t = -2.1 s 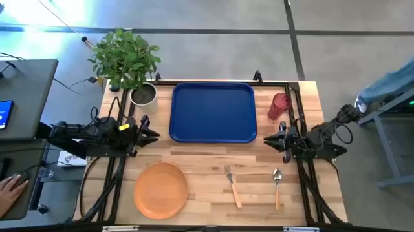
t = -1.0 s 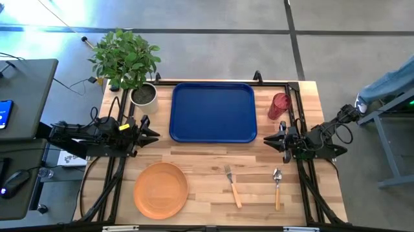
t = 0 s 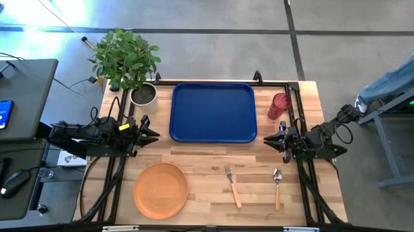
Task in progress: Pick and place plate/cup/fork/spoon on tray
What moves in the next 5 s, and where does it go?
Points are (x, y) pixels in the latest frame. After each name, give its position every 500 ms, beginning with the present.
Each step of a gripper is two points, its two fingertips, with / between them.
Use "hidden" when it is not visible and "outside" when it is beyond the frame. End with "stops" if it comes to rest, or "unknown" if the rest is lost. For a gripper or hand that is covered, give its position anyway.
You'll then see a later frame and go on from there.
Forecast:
robot's right gripper: (264, 142)/(264, 139) (264, 142)/(264, 139) (264, 142)/(264, 139) (264, 141)/(264, 138) (267, 136)/(266, 135) (274, 125)/(273, 124) (281, 113)/(281, 111) (289, 101)/(289, 99) (289, 96)/(290, 94) (285, 99)/(288, 96) (287, 92)/(290, 89)

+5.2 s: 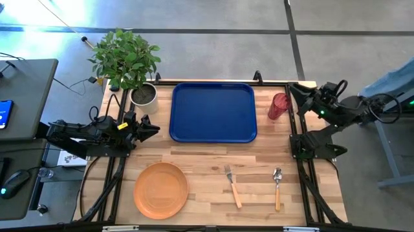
red translucent cup: (279, 106) (279, 106) (279, 106) (279, 106) (279, 106) (279, 106) (279, 106) (281, 104) (279, 97) (272, 85) (257, 66)
robot's right gripper: (289, 87)/(292, 84) (281, 84)/(286, 79) (276, 85)/(283, 83) (272, 91)/(278, 91) (271, 98)/(278, 98) (270, 103)/(277, 102) (271, 104)/(275, 103) (273, 103)/(273, 103) (272, 102)/(272, 102) (266, 84)/(266, 84) (257, 69)/(257, 69)

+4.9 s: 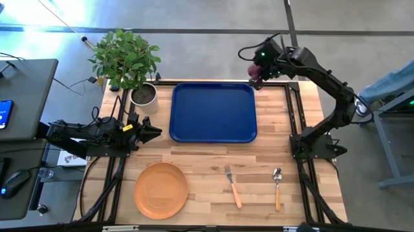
red translucent cup: (262, 70) (250, 63) (247, 75) (244, 87) (242, 90) stops
robot's left gripper: (162, 132)/(161, 134) (162, 132)/(161, 134) (162, 131)/(161, 133) (162, 131)/(161, 133) (162, 131)/(161, 133) (162, 131)/(161, 133) (162, 131)/(161, 133) (161, 130)/(159, 132) (156, 129)/(153, 132) (154, 135)/(153, 140) (155, 147)/(154, 152)
robot's right gripper: (259, 71)/(259, 71) (252, 70)/(252, 70) (247, 86)/(247, 86) (241, 92)/(241, 92) (239, 93)/(239, 93) (238, 94)/(239, 92) (237, 93)/(240, 90) (233, 84)/(235, 82) (221, 89)/(224, 86) (214, 90)/(217, 87) (214, 89)/(217, 86)

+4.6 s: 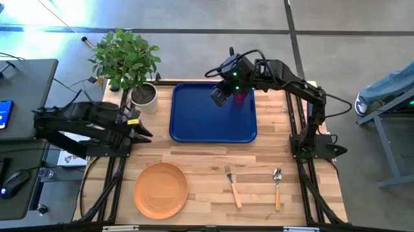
orange plate: (161, 190) (161, 190) (161, 190) (161, 190) (161, 190) (161, 190) (162, 189) (166, 188) (179, 176) (204, 142) (208, 125)
robot's left gripper: (153, 137)/(152, 141) (156, 149)/(155, 154) (160, 150)/(160, 154) (161, 154)/(161, 160) (165, 157)/(164, 164) (166, 160)/(165, 166) (166, 162)/(165, 164) (168, 161)/(168, 161) (175, 150)/(175, 150) (189, 121)/(189, 121) (188, 103)/(188, 103)
robot's right gripper: (214, 89)/(217, 86) (214, 89)/(217, 86) (214, 89)/(217, 85) (214, 89)/(217, 85) (214, 89)/(217, 85) (214, 89)/(217, 85) (214, 89)/(217, 85) (214, 90)/(216, 86) (217, 88)/(219, 84) (220, 84)/(223, 81) (223, 78)/(226, 75)

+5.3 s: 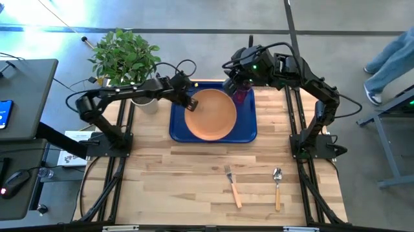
robot's right gripper: (226, 71)/(229, 68) (229, 65)/(232, 61) (230, 64)/(234, 60) stops

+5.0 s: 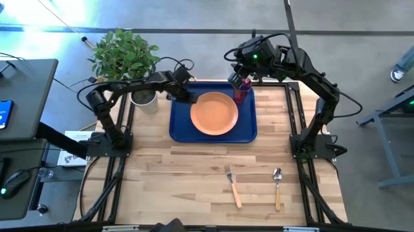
robot's left gripper: (190, 103)/(192, 103) (191, 99)/(193, 100) (189, 102)/(191, 104) (187, 109)/(188, 111) stops
robot's right gripper: (232, 65)/(235, 62) (238, 87)/(242, 84) (227, 117)/(231, 115) (220, 151)/(224, 149) (221, 166)/(225, 164) (220, 157)/(223, 153) (247, 155)/(250, 152) (237, 170)/(243, 167) (232, 182)/(237, 181) (229, 187)/(234, 185) (233, 185)/(235, 185)

